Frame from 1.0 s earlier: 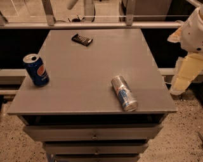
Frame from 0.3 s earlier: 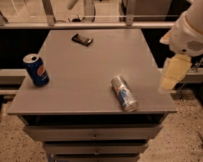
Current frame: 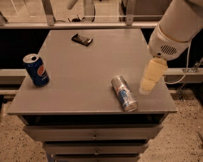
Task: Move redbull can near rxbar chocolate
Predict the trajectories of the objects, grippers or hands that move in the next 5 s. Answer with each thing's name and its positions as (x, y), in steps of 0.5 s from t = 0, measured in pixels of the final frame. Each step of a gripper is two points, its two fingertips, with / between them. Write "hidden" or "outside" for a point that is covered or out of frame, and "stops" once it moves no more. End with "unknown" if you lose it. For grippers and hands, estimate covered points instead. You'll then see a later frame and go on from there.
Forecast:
silver and blue Red Bull can: (124, 93) (124, 93) (124, 93) (126, 90) (129, 81) (133, 72) (137, 64) (141, 57) (132, 52) (115, 47) (103, 43)
robot gripper: (144, 92)/(149, 48) (123, 96)/(135, 61) (115, 100)/(129, 73) (115, 100)/(129, 79) (122, 90)/(132, 73) (129, 80)/(136, 67) (134, 73)/(140, 61) (138, 66)/(144, 53) (129, 61)/(135, 48) (114, 55)/(118, 44) (102, 50)/(107, 40)

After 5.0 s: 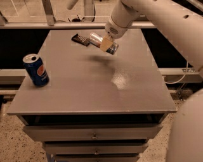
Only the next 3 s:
silver and blue Red Bull can: (103, 43) (97, 44) (91, 45) (91, 47) stops
robot gripper: (102, 50)/(107, 40) (97, 50)/(101, 41) (93, 52)/(95, 42) (92, 53)/(94, 44) (93, 53)/(95, 44) (93, 56)/(96, 41) (95, 57)/(98, 37)

